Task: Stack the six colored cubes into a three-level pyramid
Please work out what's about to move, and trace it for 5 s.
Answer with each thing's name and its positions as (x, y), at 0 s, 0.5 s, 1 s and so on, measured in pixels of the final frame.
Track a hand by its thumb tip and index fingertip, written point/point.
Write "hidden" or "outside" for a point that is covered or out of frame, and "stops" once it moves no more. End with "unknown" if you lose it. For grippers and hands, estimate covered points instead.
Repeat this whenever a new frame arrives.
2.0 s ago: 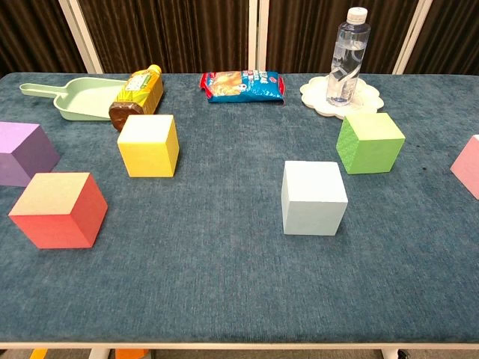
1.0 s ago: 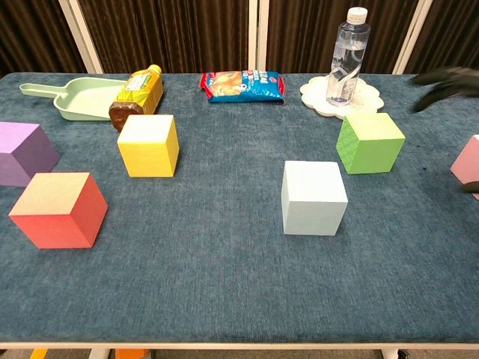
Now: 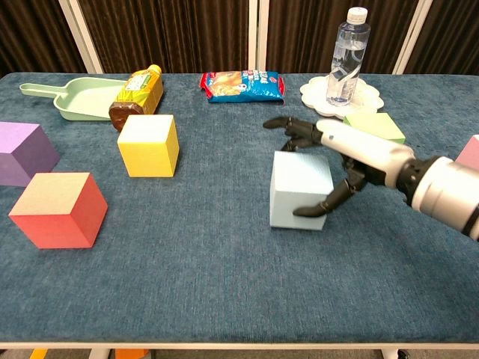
light blue cube: (300, 190) (271, 154) (260, 147) (251, 141) (246, 146) stops
yellow cube: (150, 146) (150, 146) (150, 146) (150, 146) (150, 146) (150, 146) (150, 146) (150, 146) (150, 146) (158, 143) (180, 138)
left robot hand: outside outside outside outside outside outside (74, 111)/(114, 50) (122, 142)/(162, 87) (127, 159)/(165, 105) (141, 159)/(179, 107) (165, 154)/(202, 103)
right robot hand: (294, 212)/(264, 125) (265, 172)/(240, 93) (255, 164)/(230, 91) (246, 158)/(222, 89) (251, 153)/(227, 85) (304, 97)/(278, 13) (423, 52)/(419, 0) (428, 70)/(410, 0) (423, 76)/(400, 0) (433, 79)/(412, 1) (440, 78)/(419, 0)

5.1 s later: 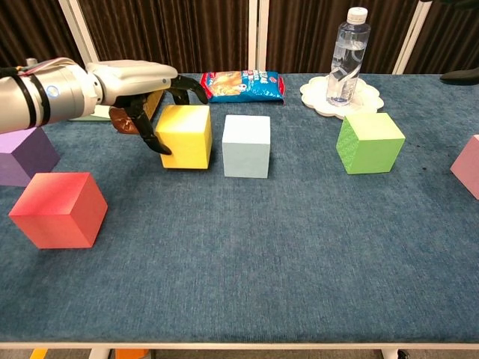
yellow cube: (185, 137) (194, 140) (197, 142) (199, 144) (201, 144) stops
left robot hand: (170, 153)/(207, 102) (179, 156)/(216, 106) (183, 158)/(219, 108) (186, 161)/(222, 111) (189, 162)/(225, 112) (190, 163)/(227, 113) (193, 163)/(229, 113) (194, 165)/(232, 108) (192, 165)/(233, 100) (110, 113)/(142, 19) (17, 132)/(54, 53)
right robot hand: (441, 78)/(420, 0) (446, 79)/(425, 0) (450, 79)/(430, 0) (452, 79)/(432, 1) (454, 79)/(435, 1) (457, 80)/(438, 1) (460, 80)/(441, 1) (462, 80)/(442, 1) (465, 85)/(445, 6) (442, 125)/(403, 46) (414, 105)/(380, 21)

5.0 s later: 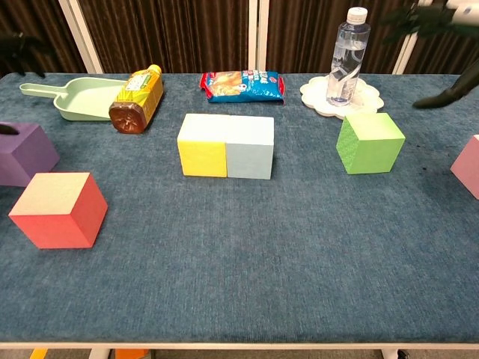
purple cube: (22, 153) (22, 153) (24, 154) (72, 123) (125, 125) (149, 137) (151, 141) (151, 141) (153, 141) (156, 141) (160, 142)
left robot hand: (17, 132)/(54, 53) (0, 159)/(37, 98) (4, 170)/(32, 118) (58, 141)/(79, 89) (113, 141)/(134, 93) (138, 152)/(161, 105) (139, 157)/(167, 109) (138, 152)/(167, 103) (143, 152)/(164, 108) (146, 152)/(167, 109) (153, 153)/(173, 111)
right robot hand: (414, 105)/(380, 21) (440, 87)/(409, 18) (452, 86)/(422, 16) (463, 79)/(434, 8) (472, 80)/(443, 7) (476, 83)/(447, 11) (475, 85)/(446, 13) (477, 85)/(450, 13) (478, 84)/(452, 12) (478, 84)/(455, 10) (478, 84)/(458, 11)

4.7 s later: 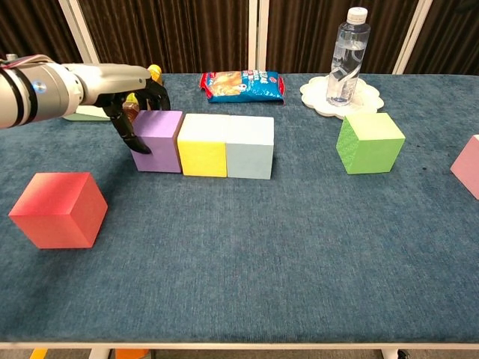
red cube: (61, 210) (61, 210) (61, 210) (61, 210) (61, 210) (61, 210) (61, 210) (61, 210) (61, 210) (59, 198) (72, 129)
left robot hand: (149, 152)/(170, 109) (155, 154)/(175, 111) (159, 153)/(179, 111) (160, 156)/(181, 112) (154, 157)/(184, 105) (140, 139)/(172, 71) (76, 145)/(113, 65) (25, 185)/(78, 100) (33, 223)/(90, 143) (48, 221)/(90, 154) (64, 150)/(99, 80)

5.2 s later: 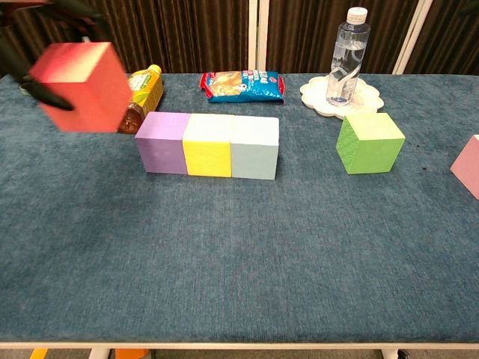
red cube: (82, 87) (134, 79) (162, 86) (173, 96) (182, 100) (184, 102) stops
left robot hand: (73, 108)/(108, 33) (129, 95)/(161, 33) (160, 98)/(188, 45) (171, 109)/(200, 57) (181, 113)/(210, 62) (183, 115)/(212, 64) (182, 117)/(211, 67) (183, 119)/(213, 70) (182, 118)/(222, 69) (175, 108)/(220, 44) (118, 87)/(151, 13)

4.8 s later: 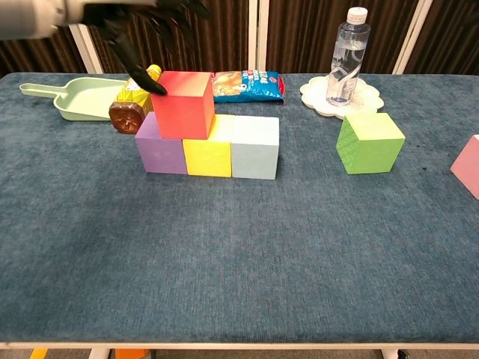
green cube: (369, 143) (369, 143) (367, 140) (359, 123) (337, 107) (287, 96) (249, 98) (245, 103) (243, 106) stops
left robot hand: (165, 93)/(209, 16) (46, 78)/(64, 9) (25, 105)/(49, 20) (27, 109)/(50, 23) (29, 112)/(52, 26) (31, 113)/(53, 27) (28, 113)/(49, 27) (25, 114)/(46, 28) stops
right robot hand: outside (423, 135)/(385, 61) (397, 141)/(363, 75) (378, 129)/(346, 63) (347, 114)/(320, 47) (292, 101)/(272, 35) (251, 103)/(236, 39) (246, 109)/(234, 45) (247, 112)/(231, 45) (253, 114)/(225, 37) (251, 115)/(224, 42)

